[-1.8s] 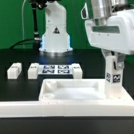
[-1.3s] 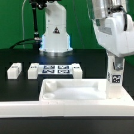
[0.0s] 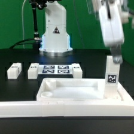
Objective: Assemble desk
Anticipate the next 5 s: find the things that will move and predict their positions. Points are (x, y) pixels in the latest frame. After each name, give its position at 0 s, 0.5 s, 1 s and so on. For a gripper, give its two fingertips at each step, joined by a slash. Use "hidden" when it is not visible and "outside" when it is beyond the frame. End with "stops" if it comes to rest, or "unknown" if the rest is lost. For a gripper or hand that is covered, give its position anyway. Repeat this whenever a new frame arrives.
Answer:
gripper: (118, 56)/(119, 60) (118, 50)/(120, 52) (118, 46)/(122, 46) (113, 47)/(126, 45) (102, 57)/(121, 55) (91, 62)/(112, 60) (82, 65)/(103, 62) (71, 70)/(90, 67) (72, 70)/(92, 67) (72, 70)/(92, 67) (70, 69)/(89, 66)

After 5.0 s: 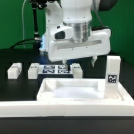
white desk leg: (77, 71) (77, 71) (77, 71) (77, 71) (77, 71) (77, 71) (78, 71) (73, 60) (67, 51) (63, 47) (58, 47)
gripper: (70, 69)/(89, 66) (70, 72)/(89, 70) (67, 73)/(85, 71) (67, 73)/(86, 72) (69, 74)/(87, 73) (72, 74)/(84, 74) (74, 74)/(82, 74) (68, 61)/(76, 60) (62, 53)/(71, 52) (56, 43)/(66, 42) (51, 39)/(62, 38)

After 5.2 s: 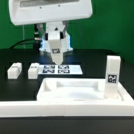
white desk leg: (56, 47) (45, 46) (36, 48) (39, 56) (45, 64) (45, 67) (45, 71) (46, 74) stops
gripper: (48, 40)/(59, 38) (39, 32)/(51, 31) (27, 31)/(39, 32) (33, 35)/(46, 35) (38, 47)/(51, 47) (38, 53)/(50, 53) (41, 56)/(53, 56) (40, 59)/(52, 59) (40, 58)/(52, 59) (33, 58)/(59, 59) (33, 58)/(60, 59)

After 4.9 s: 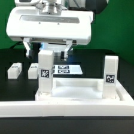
white desk leg: (110, 77) (110, 77) (110, 77) (111, 77) (114, 76) (114, 76) stops
white desk leg: (46, 74) (46, 74) (46, 74) (46, 74) (47, 74) (48, 74) stops
white desk top: (78, 89) (78, 89) (78, 89) (78, 89) (80, 89) (80, 89) (81, 89) stops
gripper: (33, 58)/(60, 59) (33, 52)/(61, 51) (35, 56)/(62, 53) (34, 61)/(56, 59) (41, 61)/(51, 61) (47, 61)/(51, 63) (48, 61)/(50, 63) (43, 59)/(61, 63) (36, 60)/(63, 59) (40, 60)/(56, 59) (42, 60)/(53, 60)

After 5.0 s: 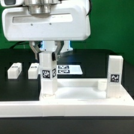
gripper: (42, 60)/(53, 60) (45, 59)/(49, 61) (49, 59)/(50, 62) (44, 58)/(61, 61) (37, 61)/(63, 62) (37, 67)/(59, 66) (42, 66)/(54, 67) (43, 66)/(49, 68) (47, 65)/(48, 67) (41, 64)/(56, 66) (38, 63)/(62, 63)

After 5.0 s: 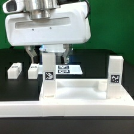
gripper: (38, 63)/(62, 63) (40, 66)/(62, 65) (44, 65)/(55, 66) (48, 64)/(51, 66) (48, 64)/(51, 68) (42, 65)/(61, 67) (36, 65)/(63, 64) (42, 65)/(54, 65) (44, 65)/(53, 66) (47, 64)/(48, 66) (47, 63)/(48, 66)

